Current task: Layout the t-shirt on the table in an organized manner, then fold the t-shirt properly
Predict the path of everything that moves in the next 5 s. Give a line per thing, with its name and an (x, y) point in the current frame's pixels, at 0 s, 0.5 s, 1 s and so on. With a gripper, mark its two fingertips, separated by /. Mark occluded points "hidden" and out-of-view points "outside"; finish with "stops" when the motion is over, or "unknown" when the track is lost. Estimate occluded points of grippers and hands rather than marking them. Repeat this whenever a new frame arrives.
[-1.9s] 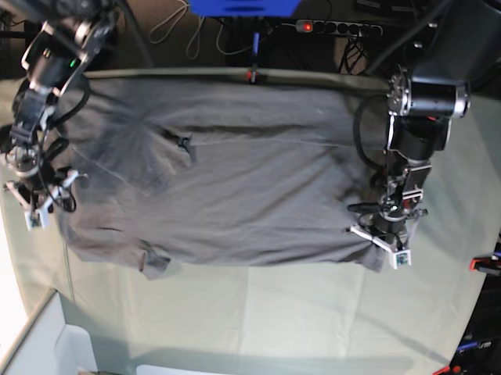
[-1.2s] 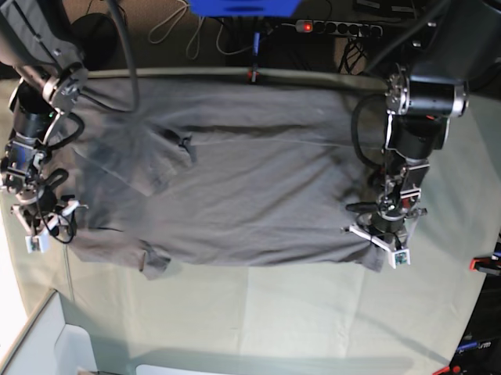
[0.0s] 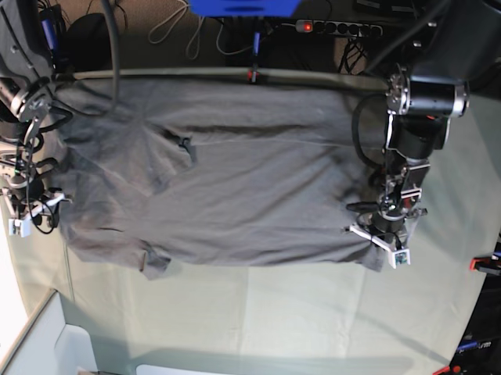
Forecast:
grey t-shirt: (221, 172) (221, 172) (221, 172) (219, 172) (214, 173) (218, 157) (217, 144) (215, 134) (214, 129) stops
robot's left gripper: (380, 237)/(379, 237) (380, 235)/(379, 235) (380, 235)/(379, 235) (379, 235)/(378, 235) (373, 239)/(372, 239) (394, 233)/(393, 234) (399, 198)/(398, 199) (414, 166)/(413, 166) (412, 147)/(411, 148) (411, 143)/(410, 144) (423, 134)/(399, 142)
robot's right gripper: (55, 225)/(42, 223) (74, 221)/(53, 218) (67, 221)/(45, 216) (73, 220)/(61, 218) (45, 226)/(44, 225) (48, 187)/(46, 187) (44, 147)/(43, 147) (44, 141)/(43, 141) (43, 122)/(42, 122) (55, 113)/(54, 113) (65, 98)/(49, 99)

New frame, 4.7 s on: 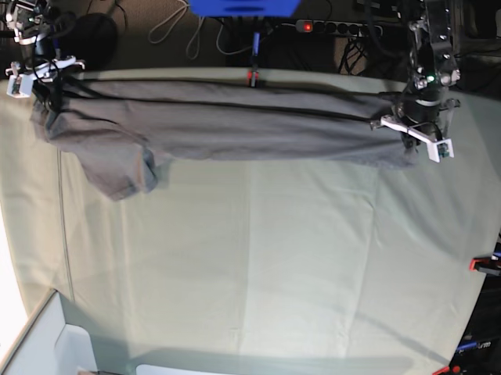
robot's left gripper: (412, 143)/(409, 144) (425, 133)/(398, 140) (425, 140)/(399, 148) (425, 136)/(398, 144) (425, 137)/(399, 145) (425, 137)/(398, 146) (427, 139)/(400, 147) (426, 139)/(399, 147) (426, 139)/(399, 147) (426, 139)/(399, 147) (421, 132)/(395, 140)
robot's right gripper: (56, 110)/(54, 110) (35, 113)/(16, 112) (73, 178)/(52, 182) (97, 180)/(76, 184) (117, 180)/(96, 187) (86, 183)/(85, 183) (72, 132)/(70, 133) (72, 121)/(71, 121) (69, 117)/(55, 116) (54, 129)/(29, 126) (105, 115)/(80, 115)

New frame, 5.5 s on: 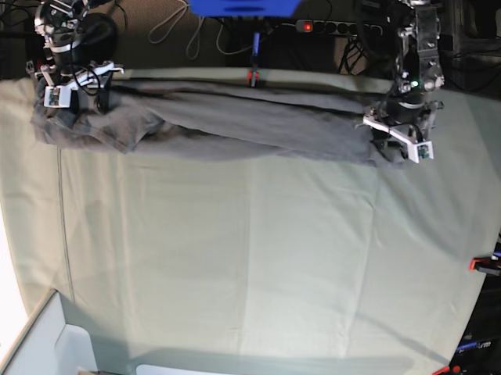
grey t-shirt: (219, 122) (201, 122) (183, 121) (172, 121) (170, 119) (169, 119) (169, 120) (171, 120) (170, 120) (173, 123) (192, 126)
robot's left gripper: (401, 138)/(381, 143) (395, 145)/(392, 146) (331, 155)/(327, 155) (230, 135)/(227, 134) (199, 136)/(188, 131) (193, 141)/(158, 120) (294, 191)/(255, 184) (376, 194)/(342, 199) (397, 187)/(364, 195) (409, 188)/(377, 197) (437, 170)/(408, 183)
robot's right gripper: (102, 111)/(79, 110) (102, 124)/(79, 123) (99, 134)/(75, 133) (86, 138)/(62, 137) (69, 146)/(44, 145) (49, 137)/(25, 134) (56, 117)/(35, 114) (66, 121)/(55, 120) (59, 145)/(55, 145) (84, 145)/(79, 145) (167, 146)/(162, 149)

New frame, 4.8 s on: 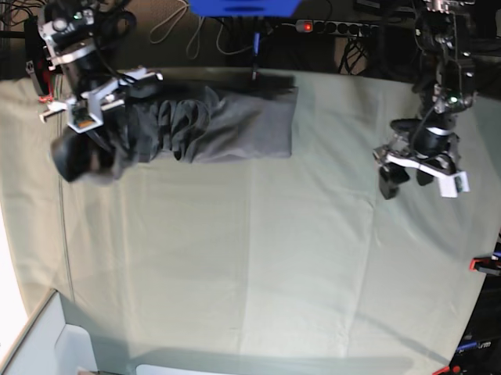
grey t-shirt: (179, 127) (211, 125) (226, 126) (230, 125) (232, 124) (233, 124) (234, 122) (236, 121) stops
robot's left gripper: (420, 183)/(389, 194) (470, 156)/(444, 173) (483, 143)/(458, 160) (482, 139)/(457, 156) (482, 141)/(456, 158) (481, 142)/(456, 159) (480, 141)/(455, 159) (480, 141)/(455, 159) (470, 139)/(444, 156) (469, 131)/(443, 147) (416, 140)/(380, 151)
robot's right gripper: (127, 153)/(121, 154) (207, 140)/(202, 142) (260, 146)/(255, 150) (276, 148)/(272, 151) (281, 146)/(264, 159) (202, 176)/(182, 186) (215, 141)/(198, 149) (274, 87)/(259, 102) (281, 130)/(266, 145) (298, 141)/(286, 155) (271, 165)/(256, 180)

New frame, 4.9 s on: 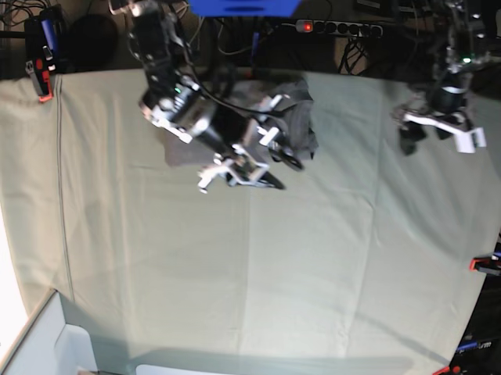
grey t-shirt: (239, 121) (237, 121) (233, 121) (229, 122) (226, 122) (226, 122) (226, 122) (222, 124) (210, 131) (199, 138) (178, 151)
robot's left gripper: (437, 137)/(406, 150) (357, 142)/(316, 145) (441, 148)/(404, 161) (404, 142)/(367, 152) (311, 125)/(270, 124) (311, 134)/(277, 138) (299, 124)/(266, 130) (281, 126)/(254, 129) (271, 136)/(266, 137) (235, 176)/(230, 173) (188, 202)/(184, 197)
robot's right gripper: (295, 167)/(279, 184) (216, 140)/(198, 153) (181, 121)/(165, 129) (188, 134)/(170, 143) (187, 133)/(169, 142) (188, 133)/(170, 142) (188, 133)/(170, 142) (188, 132)/(170, 141) (187, 130)/(169, 139) (139, 143)/(120, 149) (91, 140)/(73, 143)

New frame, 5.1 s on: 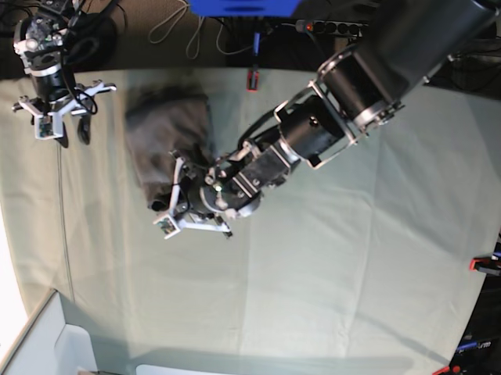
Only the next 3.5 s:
grey t-shirt: (174, 153) (174, 154) (175, 162) stops
robot's left gripper: (190, 202)/(186, 196) (188, 208)/(181, 196) (170, 237)/(157, 214) (266, 292)/(243, 278) (421, 177)/(399, 178) (437, 143)/(424, 144) (425, 66)/(425, 66) (387, 24)/(387, 24)
robot's right gripper: (87, 141)/(69, 144) (90, 145)/(72, 147) (90, 145)/(72, 147) (123, 151)/(105, 155) (148, 150)/(145, 151) (122, 150)/(119, 151) (134, 57)/(131, 58) (163, 19)/(160, 19)

